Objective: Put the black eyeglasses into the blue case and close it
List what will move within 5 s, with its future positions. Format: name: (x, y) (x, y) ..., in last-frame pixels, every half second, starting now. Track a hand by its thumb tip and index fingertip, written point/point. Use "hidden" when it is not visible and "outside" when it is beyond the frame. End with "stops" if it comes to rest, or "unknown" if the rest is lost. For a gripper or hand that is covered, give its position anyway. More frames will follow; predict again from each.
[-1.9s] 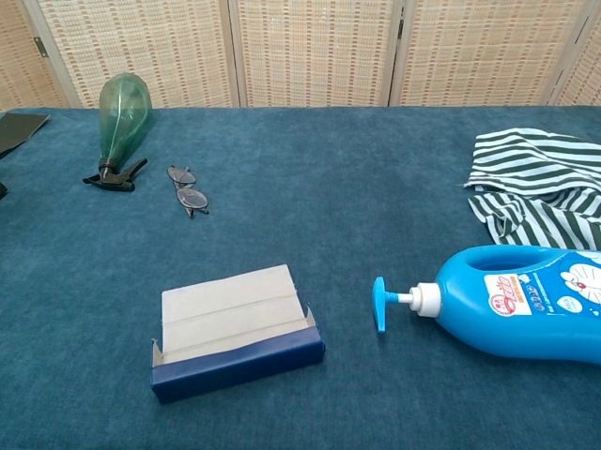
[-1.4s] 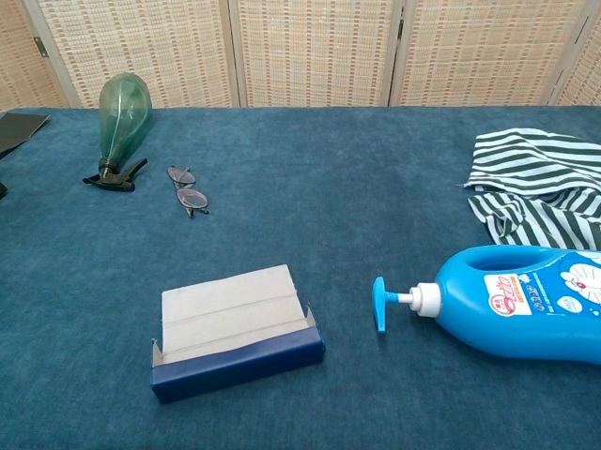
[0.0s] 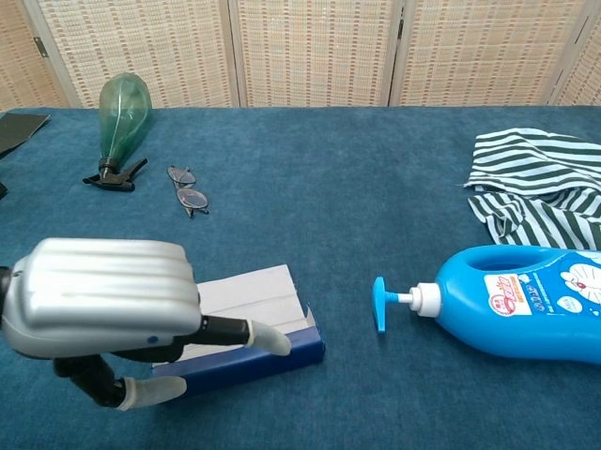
blue eyeglass case: (237, 333) (237, 333) (219, 309) (172, 271) (148, 257) (152, 268) (172, 287) (184, 295) (182, 299) (160, 314) (155, 317)
black eyeglasses: (188, 190) (188, 190) (188, 190) (182, 184) (177, 179) stops
silver robot hand: (183, 384)/(287, 350) (211, 397)/(306, 369) (207, 360)/(287, 329) (168, 295)/(232, 260) (98, 275)/(161, 237) (81, 305)/(143, 273) (140, 302)/(189, 281) (174, 277)/(220, 254) (173, 264)/(222, 232) (134, 267)/(180, 237) (147, 272)/(201, 239)

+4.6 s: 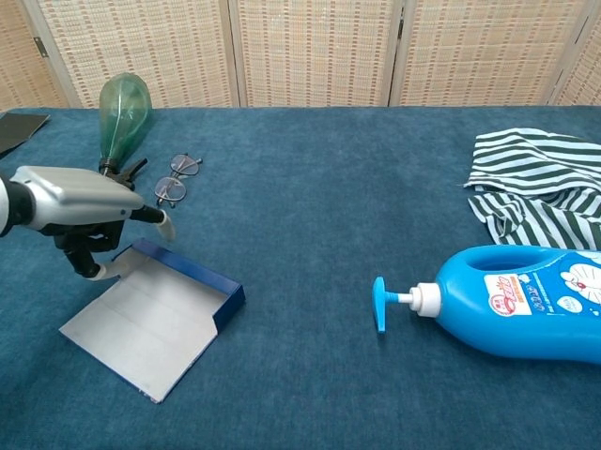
blue eyeglass case: (155, 317) (155, 317) (161, 289) (160, 268) (160, 255) (160, 255) (160, 255) (164, 258) stops
black eyeglasses: (177, 179) (177, 179) (177, 179) (177, 179) (177, 179) (177, 179) (177, 179) (203, 188) (226, 194) stops
silver robot hand: (125, 267)/(171, 237) (152, 274)/(208, 240) (172, 246)/(201, 215) (158, 227)/(191, 185) (152, 186)/(179, 160) (153, 152)/(162, 152) (150, 171)/(152, 169) (186, 194)/(190, 194) (213, 191)/(222, 186) (214, 190)/(223, 179) (214, 198)/(219, 187)

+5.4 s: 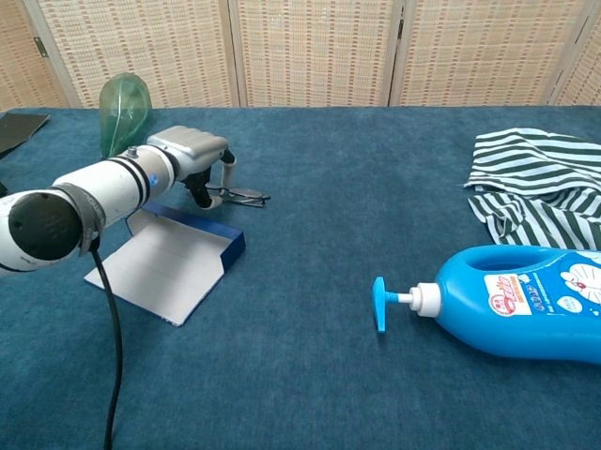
black eyeglasses: (229, 194) (225, 197) (223, 198) (217, 182) (185, 202) (146, 233) (147, 251) (153, 258) (151, 263) (150, 264) (171, 258)
silver robot hand: (221, 200)/(225, 190) (224, 199)/(224, 193) (224, 196)/(224, 192) (220, 181)/(219, 177) (184, 199)/(184, 196) (140, 226)/(143, 223) (143, 245)/(146, 241) (149, 250)/(171, 232) (134, 265)/(183, 212) (134, 264)/(188, 207) (161, 254)/(213, 197)

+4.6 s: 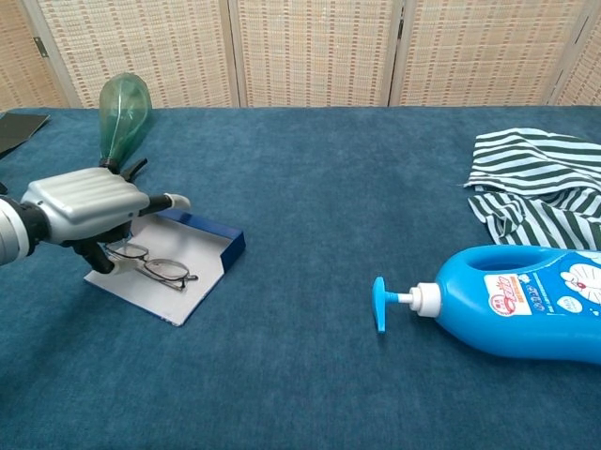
black eyeglasses: (150, 264) (177, 256) (181, 244) (176, 245) stops
silver robot hand: (135, 263)/(189, 206) (167, 252)/(219, 195) (171, 244)/(225, 186) (164, 243)/(212, 186) (171, 239)/(212, 182) (176, 240)/(213, 181) (160, 244)/(202, 181) (158, 248)/(213, 172) (116, 293)/(179, 209) (121, 301)/(183, 222) (125, 307)/(187, 231)

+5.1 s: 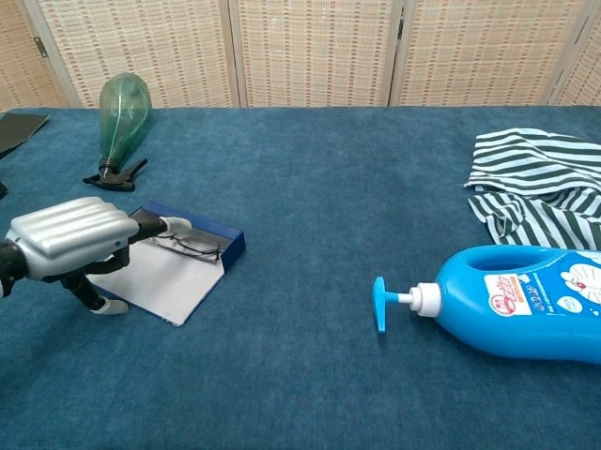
blue eyeglass case: (167, 261) (177, 251) (187, 235) (190, 234) (188, 231) (166, 235) (124, 247) (138, 243) (139, 243) (137, 244) (135, 249)
black eyeglasses: (177, 242) (185, 234) (191, 229) (191, 229) (188, 229) (167, 235) (124, 250) hidden hidden hidden hidden
silver robot hand: (126, 307)/(189, 230) (135, 293)/(192, 214) (148, 261)/(189, 191) (161, 248)/(174, 215) (162, 243)/(158, 234) (134, 248)/(129, 239) (99, 246)/(94, 236) (136, 228)/(133, 217) (130, 229)/(164, 191) (116, 256)/(159, 214) (118, 264)/(153, 225)

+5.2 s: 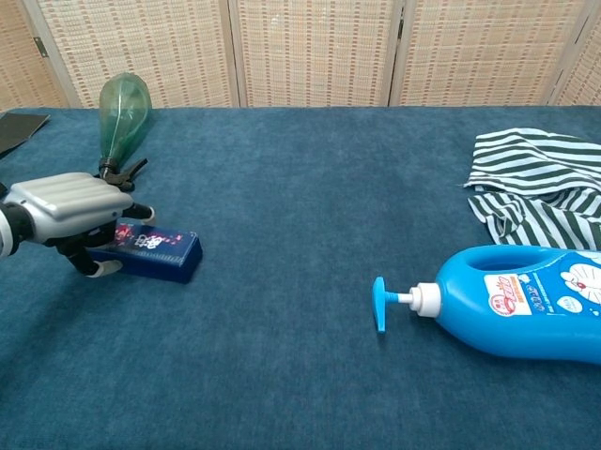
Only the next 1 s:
silver robot hand: (120, 265)/(152, 227) (91, 225)/(127, 155) outside

